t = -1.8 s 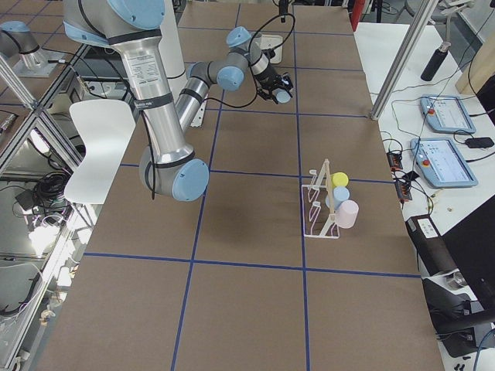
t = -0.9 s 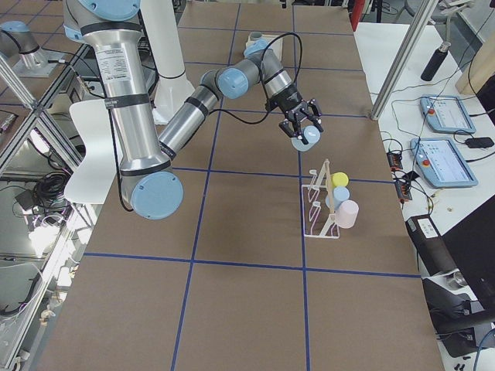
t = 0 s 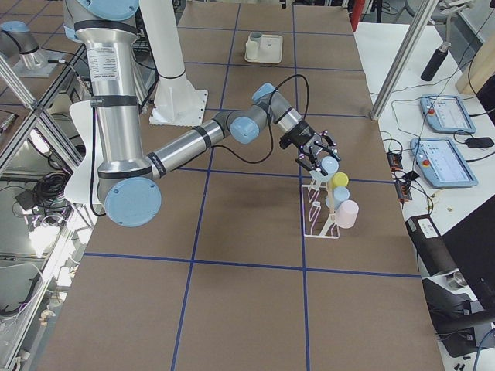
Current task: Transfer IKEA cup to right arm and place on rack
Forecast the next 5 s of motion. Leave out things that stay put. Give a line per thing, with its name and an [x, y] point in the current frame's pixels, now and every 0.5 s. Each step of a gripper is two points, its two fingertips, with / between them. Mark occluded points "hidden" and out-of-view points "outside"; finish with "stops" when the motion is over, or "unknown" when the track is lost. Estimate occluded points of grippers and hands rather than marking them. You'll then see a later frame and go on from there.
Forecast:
light blue cup: [325, 169] [324, 174] [323, 179] [321, 181] [319, 184] [317, 187] [316, 189] [315, 190] [315, 192] [314, 194] [312, 195]
robot's right gripper: [326, 174]/[338, 162] [329, 184]/[340, 171] [324, 185]/[336, 172] [320, 187]/[331, 175] [318, 189]/[330, 177] [318, 192]/[329, 179] [316, 194]/[327, 183] [315, 195]/[326, 183] [315, 194]/[326, 182] [312, 191]/[327, 174] [314, 166]/[329, 148]

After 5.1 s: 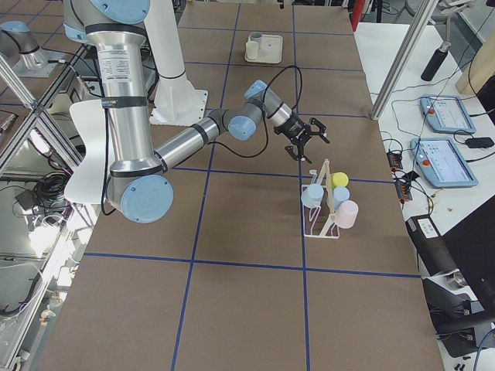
grey cup: [255, 40] [255, 40] [255, 40] [255, 40] [255, 40] [255, 40] [255, 40] [256, 40] [259, 36] [270, 26] [279, 16]
robot's left gripper: [287, 1]/[282, 9] [281, 2]/[276, 10] [274, 6]/[270, 13] [268, 23]/[266, 30] [264, 28]/[261, 34] [261, 31]/[259, 34] [259, 33]/[258, 35] [258, 35]/[258, 36] [259, 33]/[259, 33] [269, 19]/[269, 19] [281, 10]/[281, 10]
robot's right gripper: [312, 163]/[328, 145] [293, 148]/[313, 139] [281, 119]/[299, 123] [277, 111]/[293, 119] [276, 111]/[292, 119] [275, 112]/[291, 119] [275, 113]/[291, 120] [275, 113]/[291, 120] [272, 112]/[288, 119] [274, 105]/[290, 111] [265, 95]/[282, 102]

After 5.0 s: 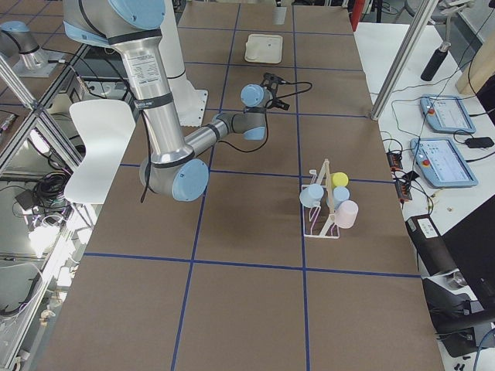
grey cup: [279, 15] [274, 28] [268, 41] [264, 52] [263, 61] [263, 69] [263, 70] [263, 70] [265, 73] [272, 79] [279, 86]
robot's left gripper: [281, 10]/[281, 10] [275, 22]/[275, 22] [266, 40]/[266, 40] [264, 51]/[264, 51] [263, 61]/[263, 61] [262, 66]/[262, 66] [261, 67]/[261, 67] [261, 66]/[261, 66] [264, 63]/[267, 60] [274, 55]/[277, 55] [282, 35]/[281, 39]
robot's right gripper: [266, 96]/[282, 103] [260, 80]/[276, 87] [256, 75]/[272, 81] [253, 74]/[270, 79] [252, 73]/[269, 78] [252, 73]/[269, 77] [255, 73]/[269, 77] [256, 73]/[268, 77] [258, 75]/[270, 78] [269, 82]/[281, 85] [274, 90]/[287, 89]

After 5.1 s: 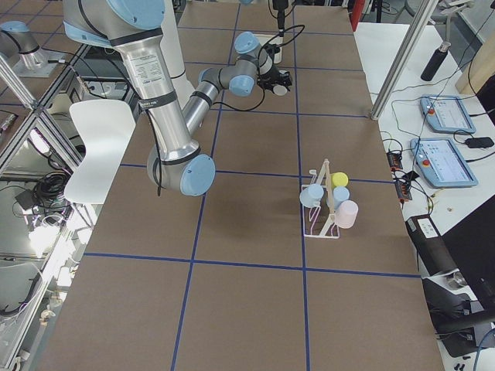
grey cup: [280, 87] [292, 103] [304, 118] [313, 134] [316, 152] [318, 161] [319, 167] [319, 170] [318, 171] [316, 173] [315, 175]
robot's left gripper: [283, 30]/[282, 36] [290, 8]/[286, 16] [291, 2]/[286, 11] stops
robot's right gripper: [276, 93]/[290, 91] [293, 109]/[307, 101] [310, 126]/[323, 115] [311, 147]/[323, 136] [317, 160]/[328, 149] [317, 168]/[329, 157] [319, 174]/[330, 163] [319, 178]/[331, 166] [317, 178]/[328, 167] [314, 177]/[328, 163] [314, 163]/[329, 147]

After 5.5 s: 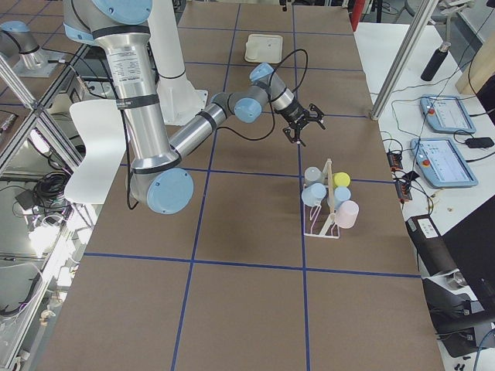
cream white cup: [252, 50] hidden hidden hidden hidden hidden hidden [261, 41] [274, 36] [269, 43] [266, 51]
robot's left gripper: [288, 3]/[284, 12] [278, 12]/[274, 19] [268, 29]/[266, 35] [262, 34]/[260, 40] [257, 38]/[255, 44] [255, 42]/[254, 45] [256, 42]/[256, 42] [265, 32]/[265, 32] [274, 30]/[274, 30] [269, 40]/[269, 40] [264, 55]/[264, 55]
robot's right gripper: [302, 142]/[321, 128] [286, 121]/[304, 117] [275, 103]/[290, 107] [273, 101]/[287, 106] [272, 101]/[286, 106] [271, 101]/[286, 106] [269, 102]/[284, 107] [266, 89]/[281, 94] [257, 85]/[273, 91] [253, 86]/[269, 91] [251, 82]/[268, 86]

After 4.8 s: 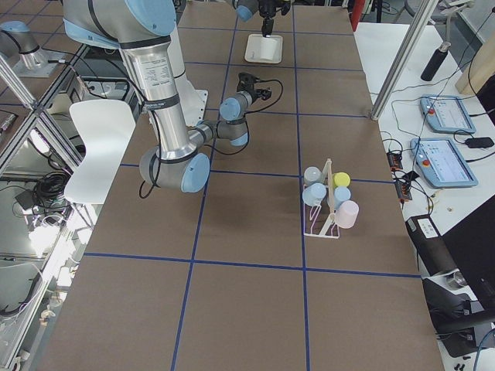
cream white cup: [267, 48] [264, 58] [262, 68] [260, 76] [261, 77] [263, 79] [271, 87] [281, 98] [289, 123] [298, 147] [303, 163]
robot's left gripper: [266, 50]/[266, 50] [262, 64]/[262, 64] [259, 71]/[259, 71] [258, 74]/[258, 74] [258, 73]/[258, 73] [262, 67]/[266, 64] [271, 51]/[274, 50] [278, 30]/[277, 34] [285, 9]/[282, 17] outside/[285, 6] outside/[285, 6]
robot's right gripper: [252, 83]/[268, 87] [251, 81]/[268, 86] [251, 80]/[268, 85] [251, 80]/[267, 85] [253, 81]/[265, 84] [255, 83]/[267, 86] [268, 93]/[281, 94] [278, 106]/[291, 102] [294, 127]/[308, 116] [305, 151]/[319, 139] [305, 183]/[319, 171]

